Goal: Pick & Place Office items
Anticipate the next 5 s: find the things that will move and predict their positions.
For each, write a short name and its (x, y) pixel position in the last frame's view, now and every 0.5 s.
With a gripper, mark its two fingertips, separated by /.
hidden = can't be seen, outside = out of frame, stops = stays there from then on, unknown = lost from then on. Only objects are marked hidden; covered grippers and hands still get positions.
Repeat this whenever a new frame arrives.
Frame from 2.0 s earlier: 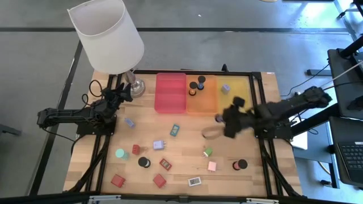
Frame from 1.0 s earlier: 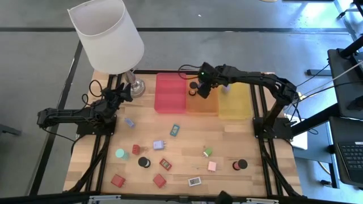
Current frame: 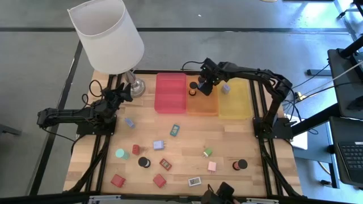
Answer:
red bottle with black cap: (240, 165) (240, 165) (240, 165) (240, 165) (240, 165) (240, 165) (240, 165) (240, 165) (229, 136) (220, 114) hidden
robot's right gripper: (206, 87)/(210, 81) (205, 84)/(213, 76) (215, 93)/(226, 83) (224, 118)/(233, 106) (241, 151)/(249, 137) (240, 168)/(245, 153) (238, 170)/(243, 155) (239, 166)/(242, 159) (233, 146)/(236, 138) (214, 102)/(218, 95) (207, 99)/(212, 93)

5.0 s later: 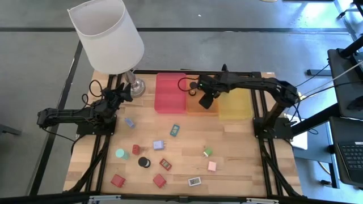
green charger plug: (208, 152) (208, 152) (208, 152) (208, 152) (208, 152) (208, 152) (208, 152) (208, 151) (211, 143) (220, 114) (226, 96)
robot's right gripper: (207, 99)/(212, 93) (208, 98)/(212, 92) (206, 94)/(213, 86) (212, 100)/(216, 89) (213, 126)/(208, 114) (217, 156)/(208, 145) (212, 158)/(204, 148) (209, 156)/(205, 150) (206, 146)/(204, 141) (219, 107)/(221, 103) (225, 98)/(229, 96)

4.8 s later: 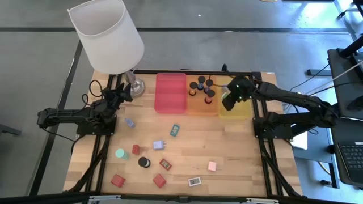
robot's right gripper: (224, 100)/(227, 96) (221, 96)/(226, 95) (220, 96)/(226, 94) (219, 95)/(227, 92) (218, 124)/(219, 116) (223, 145)/(216, 135) (223, 162)/(213, 156) (217, 164)/(208, 160) (218, 167)/(208, 163) (217, 168)/(208, 164) (218, 170)/(210, 166)

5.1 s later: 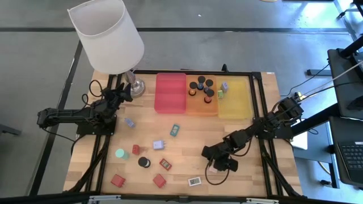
pink charger plug: (213, 167) (219, 141) (224, 115) hidden hidden hidden hidden hidden hidden hidden (227, 96)
robot's left gripper: (124, 83)/(130, 83) (124, 83)/(130, 83) (124, 83)/(130, 83) (124, 83)/(130, 83) (124, 83)/(130, 83) (124, 83)/(130, 83) (124, 83)/(130, 83) (124, 83)/(130, 83) (124, 83)/(130, 83) (126, 84)/(132, 84) (143, 93)/(144, 97)
robot's right gripper: (218, 170)/(210, 166) (216, 161)/(210, 156) (219, 121)/(219, 114) (230, 102)/(235, 98) (227, 98)/(233, 96) (223, 97)/(231, 95) (226, 96)/(235, 89) (209, 103)/(213, 93) (208, 107)/(212, 97) (219, 101)/(226, 91) (224, 96)/(231, 86)

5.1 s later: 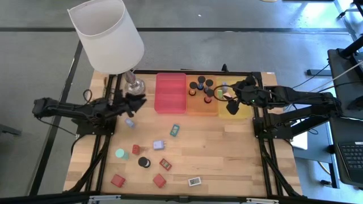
periwinkle blue charger plug: (130, 123) hidden hidden hidden hidden hidden hidden hidden (190, 81) (191, 80) (193, 79)
robot's left gripper: (147, 96)/(148, 100) (154, 123)/(160, 124) (129, 130)/(139, 125) (127, 125)/(135, 120) (129, 124)/(136, 119) (149, 106)/(153, 105) (174, 79)/(177, 81) (186, 82)/(188, 85) (192, 80)/(194, 83) (193, 77)/(195, 79) (194, 78)/(195, 81)
robot's right gripper: (224, 96)/(231, 86) (224, 95)/(231, 86) (226, 88)/(233, 77) (227, 85)/(234, 75) (227, 79)/(234, 69) (227, 77)/(235, 69) (207, 80)/(209, 71) (199, 83)/(196, 75) (195, 83)/(193, 74) (194, 80)/(193, 72) (193, 79)/(192, 74)

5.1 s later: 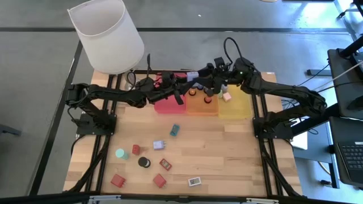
periwinkle blue charger plug: (193, 79) (192, 78) (196, 78) (219, 85) hidden (232, 95) stops
robot's left gripper: (194, 78)/(195, 81) (194, 77)/(195, 80) (193, 77)/(196, 82) (189, 83)/(194, 88) (190, 86)/(195, 90) (193, 91)/(196, 95) (188, 115)/(189, 119) (170, 140)/(171, 146) (161, 139)/(161, 148) (159, 139)/(159, 149) (160, 139)/(160, 146)
robot's right gripper: (193, 79)/(192, 74) (192, 77)/(192, 74) (197, 75)/(196, 72) (223, 89)/(225, 87) (233, 95)/(237, 93) (230, 94)/(234, 93) (227, 87)/(235, 84) (229, 80)/(238, 77) stops

